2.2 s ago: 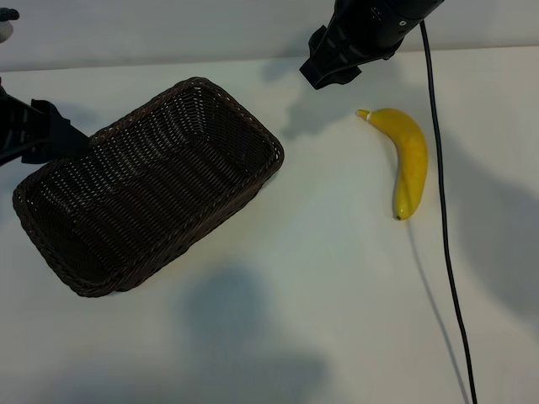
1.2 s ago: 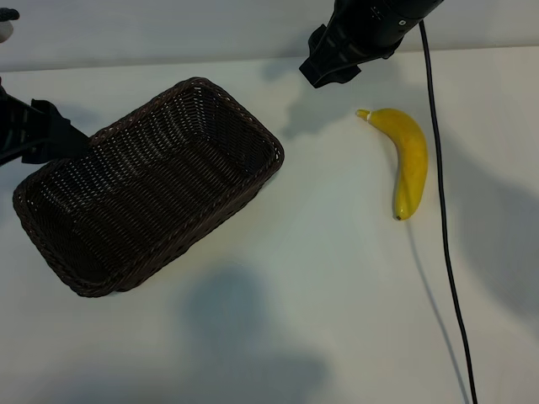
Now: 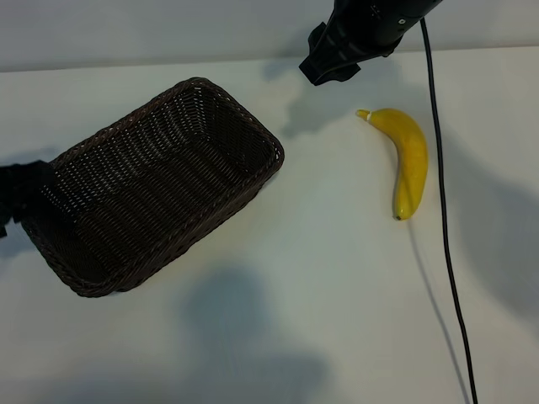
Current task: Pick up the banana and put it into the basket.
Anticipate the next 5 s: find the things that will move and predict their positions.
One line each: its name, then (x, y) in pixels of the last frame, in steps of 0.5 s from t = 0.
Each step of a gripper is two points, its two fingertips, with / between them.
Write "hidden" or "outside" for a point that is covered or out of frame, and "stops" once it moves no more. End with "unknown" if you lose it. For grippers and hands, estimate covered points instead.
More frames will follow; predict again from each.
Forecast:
dark brown wicker basket: (148, 187) (148, 187) (148, 187) (148, 188) (147, 189) (166, 193) (197, 190) (197, 180) (207, 173) (218, 166) (226, 170)
robot's left gripper: (6, 228)/(49, 209) (13, 256)/(54, 233) (37, 263)/(73, 239) (54, 269)/(80, 249) (65, 258)/(75, 250) (80, 251)/(90, 245) (102, 214)/(111, 210) (106, 188)/(116, 186) (117, 174)/(126, 172) (137, 165)/(145, 163) (150, 178)/(158, 176)
robot's right gripper: (313, 76)/(342, 54) (315, 79)/(343, 56) (315, 79)/(344, 56) (316, 81)/(344, 58) (317, 82)/(345, 59) stops

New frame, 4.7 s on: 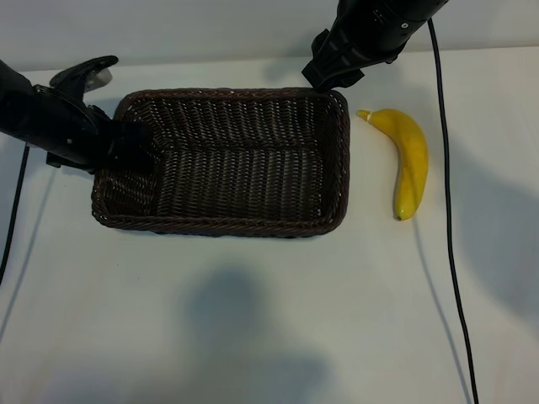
robot's left gripper: (144, 170)/(153, 168) (148, 177)/(156, 174) (146, 177)/(155, 175) (136, 174)/(166, 164) (122, 167)/(154, 158) (85, 162)/(122, 159) (64, 145)/(103, 144) (63, 143)/(103, 142) (74, 134)/(112, 131) stops
robot's right gripper: (317, 85)/(346, 63) (317, 84)/(346, 63) (317, 84)/(346, 63) (317, 85)/(346, 63) (319, 89)/(347, 67) (319, 89)/(348, 67) (370, 91)/(406, 66) (416, 85)/(455, 64) (397, 138)/(431, 121) (393, 146)/(426, 130) (399, 141)/(433, 125)

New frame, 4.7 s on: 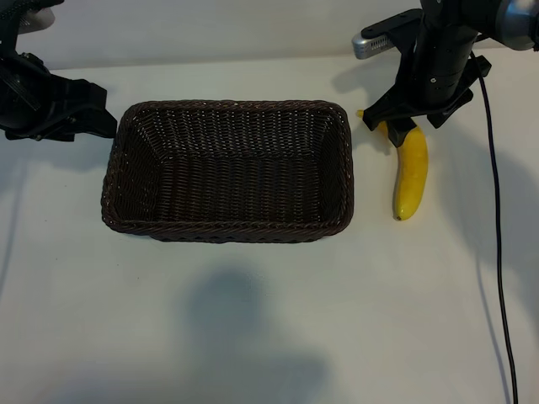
yellow banana: (406, 156) (406, 155) (407, 154) (404, 164) (403, 163) (413, 129) (424, 104) (420, 103) (379, 115) (319, 133) (291, 132)
robot's right gripper: (396, 142)/(430, 126) (397, 141)/(431, 126) (392, 153)/(425, 139) (388, 176)/(418, 163) (394, 173)/(416, 164) (401, 140)/(425, 131) (415, 113)/(441, 102) (414, 114)/(440, 104) (365, 132)/(390, 119) (312, 148)/(336, 131) (286, 144)/(310, 128)

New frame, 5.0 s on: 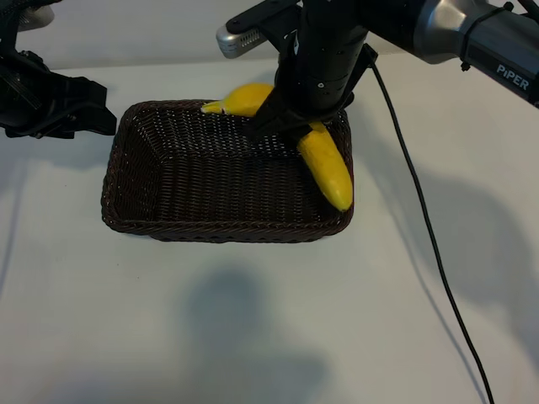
yellow banana: (292, 132) (276, 133) (259, 138) (247, 141) (237, 142) (228, 153) (223, 165) (221, 171) (217, 175) (216, 180) (218, 188)
robot's right gripper: (287, 145)/(311, 128) (271, 145)/(295, 129) (251, 151)/(274, 134) (243, 155)/(262, 134) (231, 158)/(243, 133) (223, 177)/(231, 152) (221, 180)/(227, 155) (219, 185)/(226, 161) (216, 193)/(224, 170) (213, 192)/(221, 169) (208, 200)/(224, 162)

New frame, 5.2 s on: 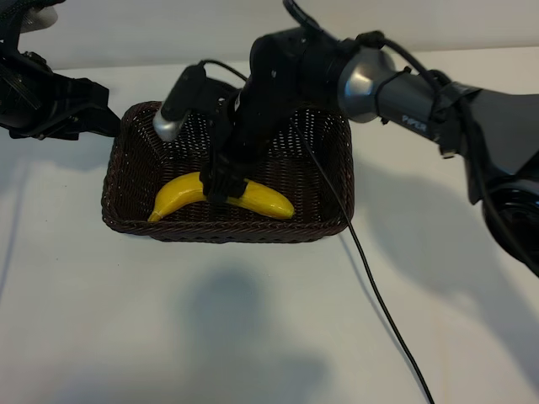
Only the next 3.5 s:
robot's right gripper: (210, 195)/(227, 157) (237, 159)/(258, 120) (282, 117)/(310, 86) (323, 107)/(353, 77) (315, 106)/(345, 77) (323, 103)/(354, 74) (323, 102)/(354, 74) (319, 96)/(350, 67)

